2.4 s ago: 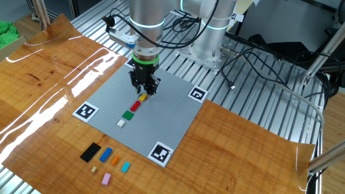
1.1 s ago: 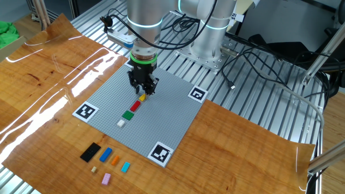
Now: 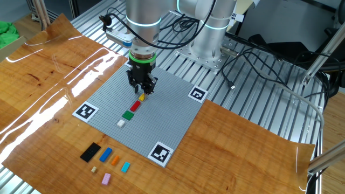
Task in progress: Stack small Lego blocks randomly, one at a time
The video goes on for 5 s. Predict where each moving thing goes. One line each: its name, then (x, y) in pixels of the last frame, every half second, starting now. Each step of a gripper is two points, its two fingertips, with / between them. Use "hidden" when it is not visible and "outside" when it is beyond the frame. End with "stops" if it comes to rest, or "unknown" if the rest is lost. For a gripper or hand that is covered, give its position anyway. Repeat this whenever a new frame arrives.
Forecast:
yellow Lego brick: (142, 98) (142, 98) (142, 98) (141, 97) (141, 96) (141, 95) (141, 96) (138, 99) (137, 101) stops
gripper: (146, 96)/(138, 92) (146, 96)/(138, 92) (146, 96)/(138, 91) (145, 95)/(140, 93) (144, 92)/(142, 91) (144, 94)/(141, 92) (144, 94)/(142, 92) (142, 97)/(140, 95) (141, 98)/(138, 97) (140, 100)/(138, 99) (140, 101)/(137, 100)

